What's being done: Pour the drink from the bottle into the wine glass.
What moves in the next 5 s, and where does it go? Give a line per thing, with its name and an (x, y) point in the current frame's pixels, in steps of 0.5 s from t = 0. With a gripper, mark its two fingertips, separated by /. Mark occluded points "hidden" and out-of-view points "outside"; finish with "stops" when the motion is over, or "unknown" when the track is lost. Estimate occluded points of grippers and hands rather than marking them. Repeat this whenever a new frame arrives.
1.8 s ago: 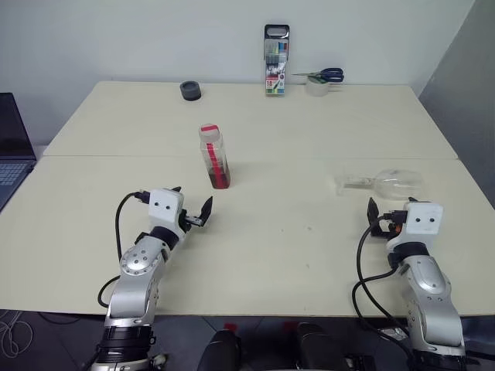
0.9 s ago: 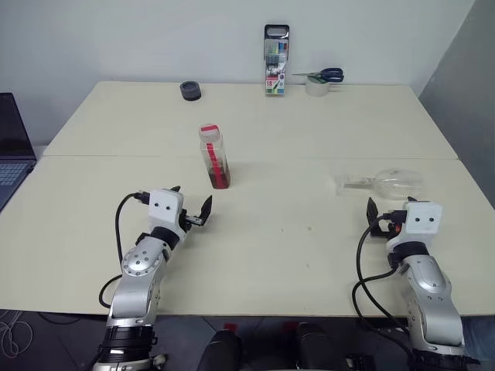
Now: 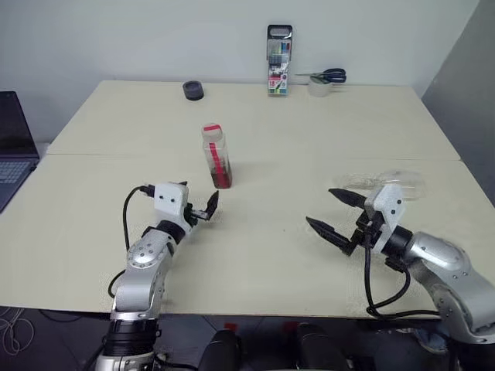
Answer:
clear drink bottle with red tape: (216, 158) (216, 158) (216, 158) (216, 158) (216, 158) (216, 158) (216, 158) (214, 159) (212, 162) (244, 165) (274, 174)
bottle cap with red stripe: (210, 131) (210, 131) (210, 131) (210, 131) (210, 131) (210, 131) (210, 131) (208, 133) (205, 137) (240, 139) (274, 149)
left gripper: (186, 182)/(218, 191) (191, 170)/(223, 178) (196, 156)/(228, 162) (200, 142)/(233, 147) (201, 140)/(234, 144) (202, 138)/(235, 142) (203, 137)/(236, 140) (202, 138)/(228, 140) (202, 140)/(223, 143) (239, 144)/(259, 150) (277, 153)/(290, 167)
right gripper: (306, 217)/(328, 189) (301, 227)/(317, 195) (297, 225)/(312, 191) (294, 223)/(308, 187) (292, 208)/(307, 174) (290, 195)/(307, 162) (290, 199)/(307, 167) (291, 201)/(308, 169) (291, 198)/(308, 167) (296, 197)/(318, 169) (291, 184)/(316, 158)

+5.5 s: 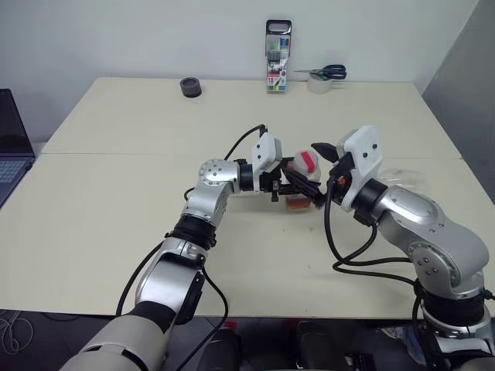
right gripper: (283, 169)/(311, 145) (290, 171)/(313, 149) (298, 181)/(317, 152) (290, 168)/(316, 145) (281, 155)/(311, 138) (280, 155)/(300, 139) (279, 158)/(298, 142) (278, 161)/(304, 143) (277, 165)/(310, 145) (282, 153)/(309, 143) (281, 160)/(293, 147)

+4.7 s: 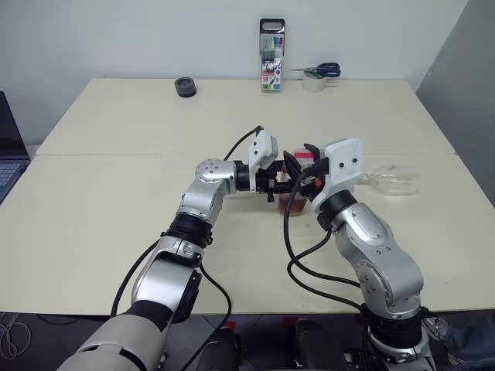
right gripper: (284, 151)/(304, 145) (279, 165)/(286, 149) (281, 164)/(297, 144) (283, 163)/(308, 138) (288, 167)/(313, 142) (276, 164)/(301, 139) (279, 159)/(305, 136) (283, 160)/(310, 138) (286, 163)/(312, 141) (281, 167)/(305, 145) (281, 163)/(298, 147)

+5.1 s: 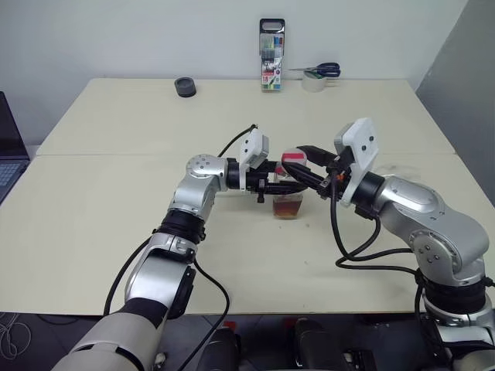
clear drink bottle with red tape: (289, 187) (287, 190) (281, 192) (278, 189) (220, 166) (188, 160) stops
bottle cap with red stripe: (294, 159) (314, 158) (358, 198) (364, 228) hidden hidden hidden hidden hidden (366, 229) (365, 228)
left gripper: (302, 166)/(308, 186) (298, 172)/(305, 191) (292, 173)/(299, 192) (289, 169)/(296, 188) (219, 145)/(234, 155) (180, 141)/(200, 145) (180, 141)/(202, 146) (175, 144)/(209, 155) (169, 169)/(201, 183) (196, 184)/(219, 206) (243, 186)/(255, 218)
right gripper: (282, 162)/(296, 148) (301, 162)/(317, 147) (346, 197)/(364, 190) (344, 233)/(374, 219) (292, 206)/(312, 175) (240, 199)/(257, 169) (234, 197)/(253, 166) (233, 198)/(252, 165) (263, 213)/(284, 187) (315, 203)/(329, 188) (355, 184)/(352, 172)

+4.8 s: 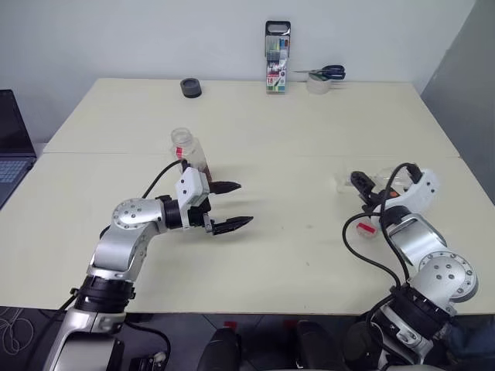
clear wine glass: (381, 180) (378, 179) (374, 178) (371, 177) (357, 160) (337, 163) (283, 161) (270, 161) stops
left gripper: (241, 185)/(254, 218) (246, 186)/(256, 219) (251, 187)/(258, 220) (254, 187)/(260, 220) (255, 190)/(261, 222) (242, 191)/(255, 220) (218, 190)/(239, 214) (208, 183)/(233, 206) (210, 175)/(234, 198) (207, 177)/(233, 200) (196, 182)/(227, 200)
right gripper: (357, 184)/(353, 173) (354, 183)/(350, 170) (350, 182)/(347, 166) (347, 180)/(345, 166) (329, 184)/(331, 175) (317, 185)/(324, 180) (273, 182)/(282, 178) (262, 181)/(271, 177) (258, 190)/(278, 177) (263, 199)/(284, 183) (283, 230)/(299, 202)

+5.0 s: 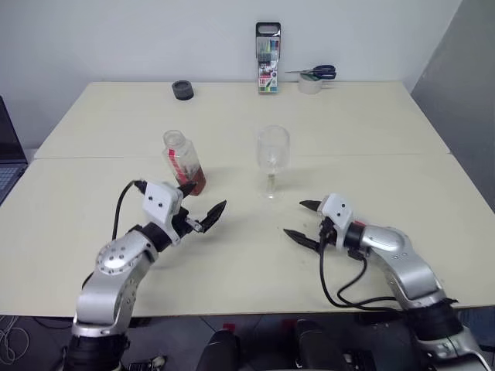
clear drink bottle with red tape: (183, 163) (193, 162) (193, 162) (193, 162) (193, 162) (203, 155) (218, 131) (235, 116) (245, 112) (253, 103) (251, 98)
bottle cap with red stripe: (358, 226) hidden hidden hidden hidden hidden hidden (368, 230) stops
left gripper: (196, 182)/(227, 200) (176, 188)/(206, 199) (174, 178)/(203, 191) (178, 171)/(207, 186) (184, 160)/(213, 172) (193, 155)/(218, 164) (211, 129)/(228, 139) (232, 103)/(238, 123) (242, 97)/(241, 120) (250, 85)/(244, 110) (248, 78)/(241, 105)
right gripper: (283, 230)/(299, 202) (272, 237)/(286, 204) (271, 236)/(285, 202) (269, 234)/(284, 201) (266, 234)/(281, 199) (270, 219)/(287, 186) (281, 199)/(303, 168) (292, 180)/(319, 151) (296, 177)/(323, 149) (291, 183)/(318, 156) (291, 184)/(318, 158)

